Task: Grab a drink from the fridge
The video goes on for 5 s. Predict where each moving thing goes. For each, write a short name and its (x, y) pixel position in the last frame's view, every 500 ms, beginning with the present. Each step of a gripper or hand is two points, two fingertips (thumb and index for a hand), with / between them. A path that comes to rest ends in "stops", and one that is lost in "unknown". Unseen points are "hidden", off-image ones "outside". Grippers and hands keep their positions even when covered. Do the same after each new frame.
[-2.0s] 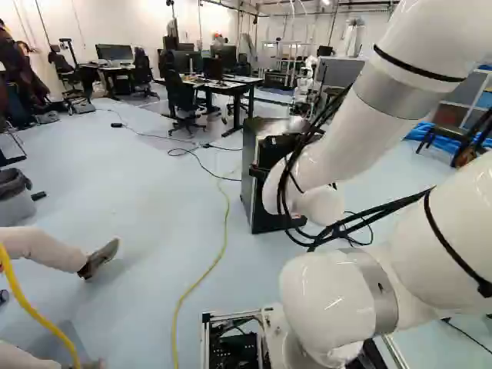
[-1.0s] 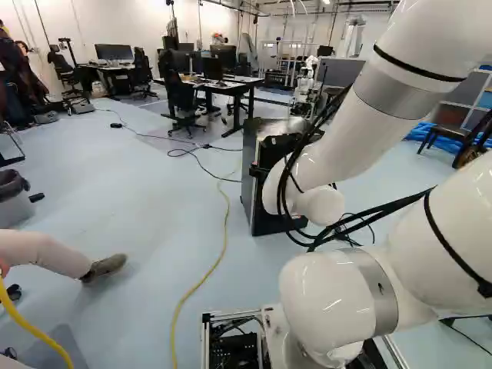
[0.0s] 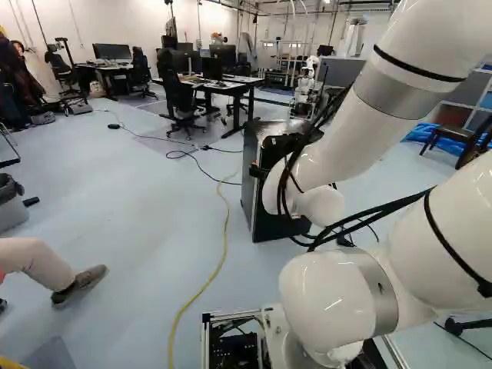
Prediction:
white game controller: hidden hidden hidden hidden hidden (5, 319) (20, 319) (43, 324) (60, 324) (74, 317) (74, 318)
hand on the left: outside outside outside outside outside (2, 336)/(18, 331) (16, 328)/(34, 329) (35, 328)/(55, 335) (52, 328)/(70, 337) (68, 322)/(83, 332) (68, 323)/(84, 332)
hand on the right: outside outside outside (0, 294)/(5, 300) (0, 299)/(11, 304) (1, 308)/(20, 310) (19, 309)/(42, 311) (42, 312)/(66, 314) (59, 311)/(81, 315) (75, 306)/(92, 310) (76, 307)/(93, 310)
robot's right gripper: (254, 165)/(288, 164) (254, 165)/(288, 164) (254, 165)/(288, 164) (254, 165)/(288, 164) (254, 163)/(287, 163) (254, 161)/(287, 161) (254, 159)/(287, 160) (254, 158)/(286, 160) stops

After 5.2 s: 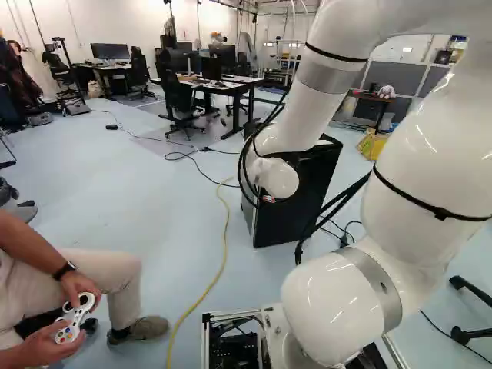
robot's right gripper: (253, 156)/(284, 164) (252, 162)/(282, 170) (252, 164)/(281, 172) (253, 161)/(281, 170) (252, 163)/(280, 172) (249, 164)/(277, 172) (248, 159)/(275, 167) (250, 153)/(276, 162) (252, 155)/(277, 164) (256, 153)/(281, 163) (260, 152)/(284, 163)

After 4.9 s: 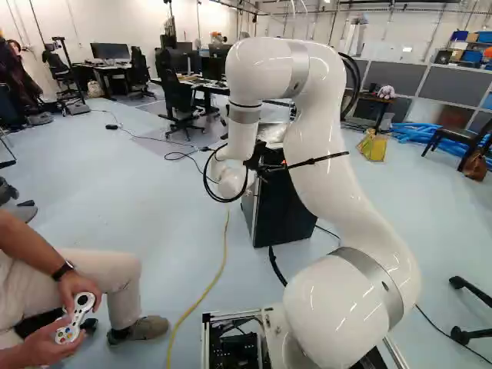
black mini fridge door: (292, 194) (292, 194) (292, 194) (292, 194) (294, 198) (296, 202) (297, 205) (298, 206) (298, 207) (301, 210) (306, 214)
robot's right gripper: (259, 152)/(284, 163) (262, 152)/(286, 163) (263, 153)/(288, 164) (265, 154)/(290, 165) (267, 155)/(292, 166) (269, 158)/(294, 168) (271, 161)/(298, 171) (276, 164)/(304, 175) (280, 168)/(309, 179) (287, 173)/(317, 185) (299, 179)/(331, 192)

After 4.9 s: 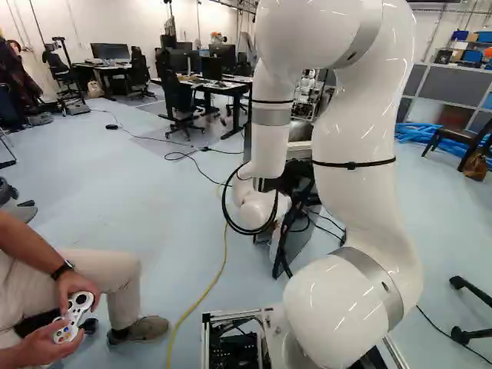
black mini fridge door: (304, 214) (311, 218) (324, 221) (336, 223) (345, 222) (352, 220) (358, 218) (363, 215) stops
robot's right gripper: (296, 178)/(328, 191) (311, 184)/(345, 200) (330, 192)/(366, 211) (345, 194)/(379, 217) (359, 195)/(391, 221) (372, 194)/(400, 222) (385, 193)/(409, 222) (397, 192)/(418, 222) (403, 192)/(422, 222) (393, 191)/(418, 220) (371, 186)/(404, 210)

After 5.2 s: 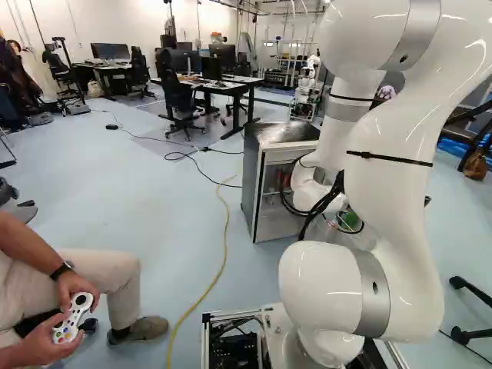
robot's right gripper: (362, 184)/(396, 206) (338, 179)/(373, 195) (315, 175)/(349, 186) (294, 180)/(325, 187) (277, 187)/(307, 190) (273, 193)/(302, 196) (271, 197)/(299, 199) (269, 194)/(296, 196) (268, 192)/(295, 194) (271, 191)/(298, 194) (275, 190)/(301, 193)

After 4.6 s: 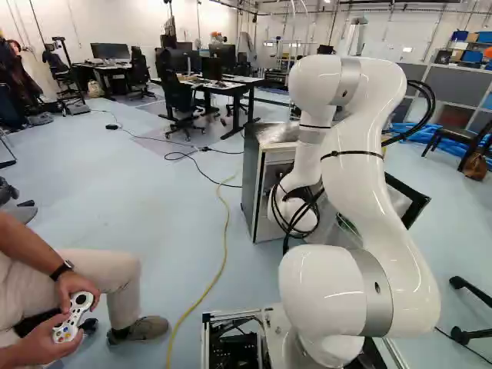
white game controller: (72, 317) (72, 317) (73, 318) (76, 319) (81, 323) (87, 332) (90, 336) stops
hand on the left: (68, 315)/(82, 331) (67, 316)/(82, 331) (66, 316)/(83, 331) (69, 318)/(86, 332) (76, 322)/(91, 337) (83, 329)/(96, 346) (86, 333)/(98, 350) stops
hand on the right: (65, 311)/(92, 310) (65, 311)/(92, 310) (67, 312)/(93, 310) (70, 313)/(96, 311) (76, 317)/(101, 315) (85, 324)/(108, 322) (89, 327)/(111, 324) stops
robot's right gripper: (272, 191)/(299, 194) (275, 190)/(302, 193) (277, 189)/(303, 192) (278, 189)/(303, 191) (278, 188)/(303, 189) (281, 186)/(305, 188) (283, 187)/(307, 188) (282, 189)/(306, 189) (280, 189)/(303, 189) (279, 191)/(301, 190) (278, 192)/(299, 191)

